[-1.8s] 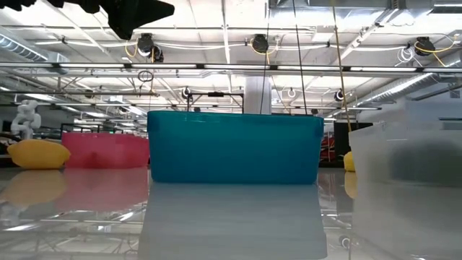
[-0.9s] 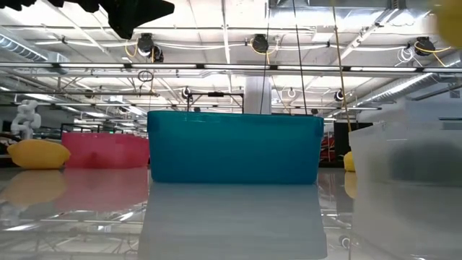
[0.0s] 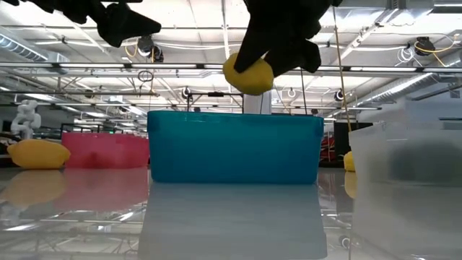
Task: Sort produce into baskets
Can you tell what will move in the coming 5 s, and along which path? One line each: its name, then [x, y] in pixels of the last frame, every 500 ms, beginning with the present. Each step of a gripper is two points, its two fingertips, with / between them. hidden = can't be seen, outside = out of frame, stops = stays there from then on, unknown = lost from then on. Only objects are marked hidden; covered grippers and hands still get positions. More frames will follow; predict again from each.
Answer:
robot's left gripper: [161, 27]/outside [158, 31]/[141, 1] [157, 35]/[139, 6] [152, 48]/[135, 27] [151, 55]/[135, 36] [151, 55]/[135, 37] [150, 58]/[133, 41] [150, 58]/[134, 39] [149, 58]/[135, 35] [105, 95]/[110, 86] [49, 114]/[60, 119]
robot's right gripper: [236, 72]/[249, 86] [229, 84]/[247, 99] [229, 119]/[246, 124] [225, 145]/[240, 147] [229, 162]/[243, 162] [208, 138]/[219, 142] [182, 79]/[193, 93] [196, 92]/[209, 99] [195, 91]/[212, 101] [174, 54]/[197, 64] [175, 63]/[196, 68]

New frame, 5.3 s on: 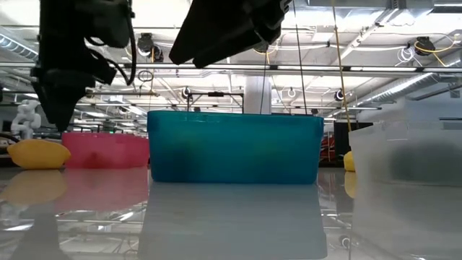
orange-yellow lemon: [39, 154] [39, 154] [34, 154] [38, 151] [100, 110] [157, 96] [215, 82] hidden hidden hidden hidden
robot's left gripper: [52, 123]/[61, 130] [51, 134]/[53, 143] [34, 157]/[37, 168] [33, 162]/[35, 169] [103, 128]/[108, 121] [214, 94]/[220, 73] [228, 92]/[232, 70] [210, 44]/outside [22, 49]/outside outside outside
robot's right gripper: [176, 63]/[196, 67] [177, 64]/[196, 67] [177, 64]/[197, 68] [181, 68]/[199, 71] [193, 70]/[209, 70] [205, 58]/[220, 60] [259, 56]/[270, 53] [259, 56]/[270, 54] [255, 53]/[267, 52] [239, 41]/[253, 43] [238, 41]/[252, 44]

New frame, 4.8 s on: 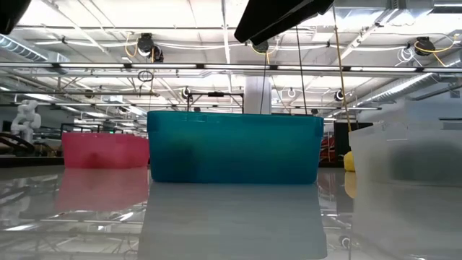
yellow lemon: hidden hidden hidden hidden hidden [128, 87] [169, 89] hidden hidden hidden hidden
robot's left gripper: outside outside outside outside outside [40, 121]/[25, 117] [186, 99]/[190, 97] [206, 100]/[211, 96] [198, 56]/[206, 54] [135, 54]/[141, 52] [133, 96]/[139, 78]
robot's right gripper: [238, 41]/[252, 44] [238, 41]/[252, 44] [237, 40]/[251, 44] [236, 39]/[250, 43] [236, 39]/[250, 42] [240, 43]/[253, 46] [268, 66]/[277, 63] [270, 67]/[279, 64] [274, 72]/[284, 69] [310, 89]/[322, 78] [330, 123]/[343, 112]

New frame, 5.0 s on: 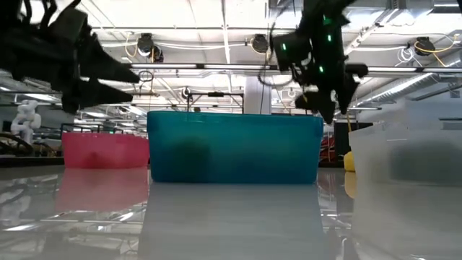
yellow lemon: [355, 161] [355, 161] [355, 161] [358, 161] [332, 148] [245, 84] [206, 89] [209, 117] hidden hidden hidden
robot's left gripper: [133, 96]/[139, 78] [135, 100]/[135, 82] [136, 100]/[135, 82] [135, 101]/[134, 83] [136, 100]/[135, 84] [136, 101]/[136, 84] [136, 100]/[136, 83] [136, 100]/[133, 82] [136, 100]/[131, 81] [138, 90]/[132, 66] [156, 31]/[142, 2]
robot's right gripper: [330, 123]/[343, 112] [335, 159]/[350, 152] [340, 157]/[358, 149] [350, 170]/[369, 162] [332, 158]/[347, 154] [223, 69]/[237, 81] [194, 84]/[210, 99] [195, 99]/[214, 116] [199, 90]/[218, 109] [249, 33]/[254, 44] [305, 19]/[307, 26]

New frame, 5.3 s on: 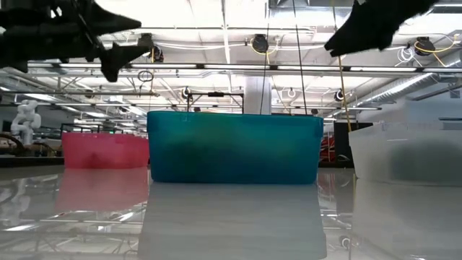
robot's left gripper: [149, 46]/[141, 22] [137, 79]/[134, 61] [135, 94]/[134, 81] [135, 94]/[135, 82] [137, 85]/[135, 72] [135, 93]/[135, 79] stops
robot's right gripper: [324, 48]/[330, 54] [326, 68]/[329, 77] [329, 90]/[329, 94] [340, 93]/[340, 94] [352, 93]/[352, 93] [354, 101]/[354, 101] stops

